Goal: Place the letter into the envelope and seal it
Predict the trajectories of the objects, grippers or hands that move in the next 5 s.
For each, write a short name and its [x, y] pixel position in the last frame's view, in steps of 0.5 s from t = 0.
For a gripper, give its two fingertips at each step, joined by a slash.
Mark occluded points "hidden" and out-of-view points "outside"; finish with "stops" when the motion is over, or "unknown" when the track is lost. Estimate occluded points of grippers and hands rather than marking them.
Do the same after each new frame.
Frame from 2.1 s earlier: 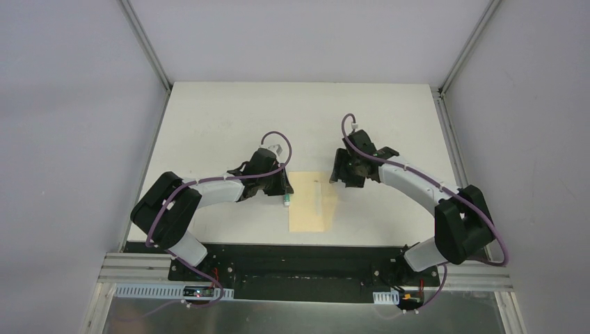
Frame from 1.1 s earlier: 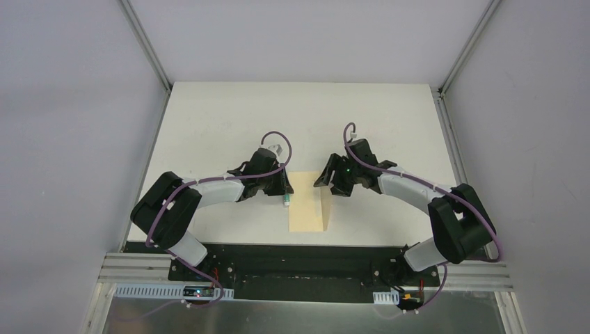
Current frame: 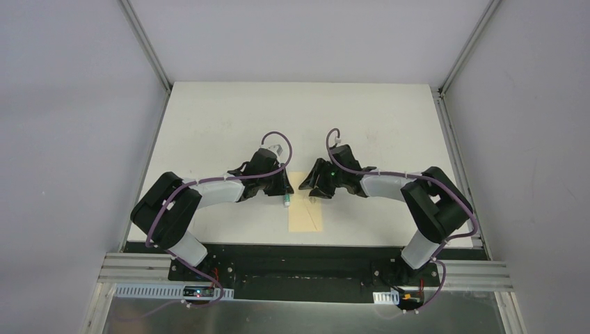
robot's right gripper: [300, 187]/[309, 193] [307, 194]/[307, 194] [306, 193]/[306, 193] [306, 193]/[306, 193] [307, 191]/[307, 191] [311, 183]/[311, 183] [309, 183]/[309, 183] [304, 192]/[304, 192] [305, 193]/[305, 193] [304, 190]/[304, 190] [305, 186]/[306, 186]

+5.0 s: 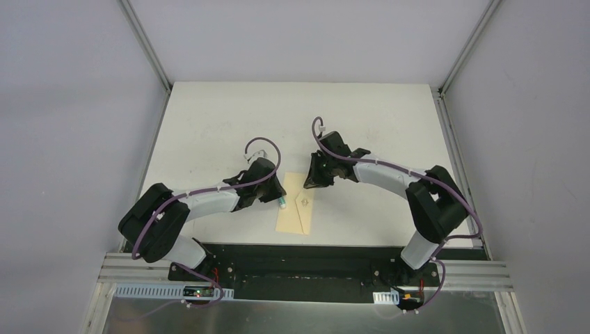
green and white glue stick: [281, 198] [282, 198] [285, 195] [288, 192] [291, 187] [288, 187] stops
robot's left gripper: [282, 194]/[285, 193] [282, 194]/[285, 193] [284, 195]/[287, 194] [285, 196]/[289, 195] [296, 177]/[299, 177] [294, 177]/[297, 177] [291, 184]/[293, 183] [288, 185]/[291, 183] stops
robot's right gripper: [305, 185]/[306, 186] [300, 202]/[301, 202] [299, 201]/[300, 201] [303, 196]/[303, 196] [303, 196]/[303, 196] [303, 196]/[303, 196] [303, 196]/[303, 196] [301, 196]/[301, 196] [297, 196]/[298, 196] [296, 196]/[297, 196] [301, 200]/[301, 200]

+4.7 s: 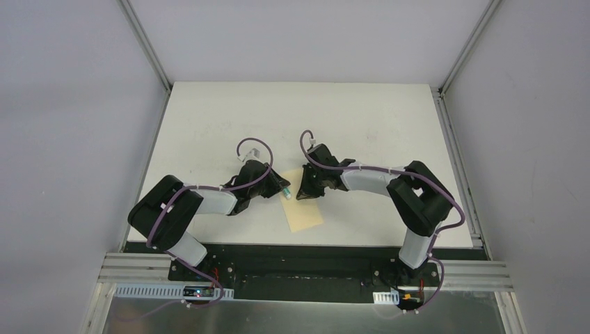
robot's right gripper: [298, 197]/[298, 197] [304, 202]/[305, 203] [312, 210]/[312, 210] [315, 213]/[315, 213] [309, 204]/[309, 205] [300, 198]/[300, 198] [296, 195]/[296, 195] [299, 189]/[299, 189] [300, 184]/[300, 184] [301, 176]/[302, 176] [298, 171]/[299, 171]

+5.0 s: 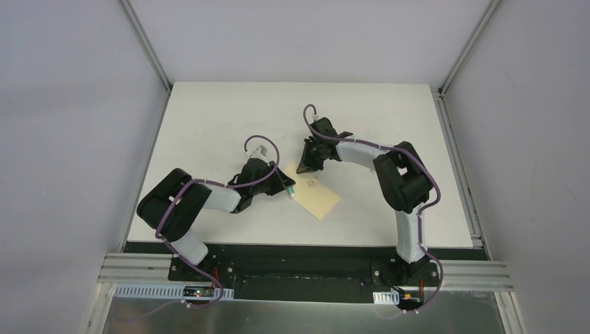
green and white glue stick: [289, 189] [291, 188] [291, 188] [291, 188] [292, 186] [297, 174] [301, 162] [305, 152] [305, 149] [306, 146] [306, 142]
robot's left gripper: [290, 186]/[293, 184] [290, 186]/[293, 184] [290, 186]/[293, 184] [290, 185]/[293, 184] [291, 185]/[294, 183] [296, 179]/[299, 178] [309, 149]/[311, 149] [314, 142]/[315, 143] stops
robot's right gripper: [298, 171]/[299, 171] [302, 175]/[302, 175] [305, 185]/[305, 185] [306, 188]/[307, 188] [309, 189]/[309, 189] [307, 168]/[316, 170] [309, 159]/[322, 157] [301, 161]/[309, 157] [300, 157]/[304, 155] [300, 156]/[302, 155] [302, 151]/[305, 150]

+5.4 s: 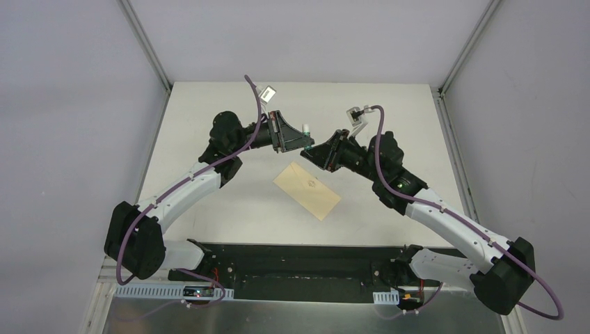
green and white glue stick: [307, 138] [305, 137] [304, 135] [303, 134] [302, 132] [300, 135] [300, 136] [296, 130] [300, 125] stops
robot's left gripper: [313, 139]/[313, 140] [311, 136]/[312, 136] [310, 130]/[311, 130] [310, 128]/[310, 129] [308, 131]/[309, 131] [305, 135]/[307, 135] [304, 134]/[306, 134] [302, 129]/[303, 129] [308, 122]/[308, 123] [309, 120]/[309, 121] [306, 124]/[306, 125]
robot's right gripper: [302, 152]/[304, 151] [297, 156]/[306, 153] [301, 149]/[304, 147] [301, 146]/[302, 145] [300, 148]/[302, 148] [297, 152]/[301, 151] [300, 150]/[304, 149] [307, 147]/[323, 141] [302, 142]/[302, 139] [302, 137]/[302, 136] [297, 141]/[300, 140]

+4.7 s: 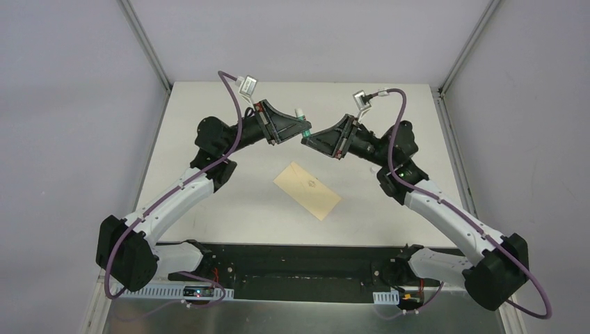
green and white glue stick: [303, 124] [299, 128] [296, 132] [298, 129] [301, 123] [302, 122] [301, 125] [301, 129] [304, 129] [312, 123] [317, 115]
robot's left gripper: [309, 123]/[309, 123] [304, 127]/[306, 127] [302, 129]/[304, 129] [303, 128]/[305, 128] [307, 120]/[308, 120] [307, 119]/[307, 120] [307, 123]/[307, 123] [306, 130]/[307, 129] [310, 127]/[311, 127] [318, 121]/[318, 121] [325, 110]/[325, 110]
robot's right gripper: [301, 139]/[302, 138] [297, 143]/[302, 141] [297, 144]/[303, 142] [300, 150]/[318, 140] [297, 141]/[298, 138] [297, 137]/[297, 136] [296, 140]/[300, 139] [298, 146]/[305, 144] [308, 159]/[325, 153] [321, 134]/[324, 133] [320, 132]/[322, 132]

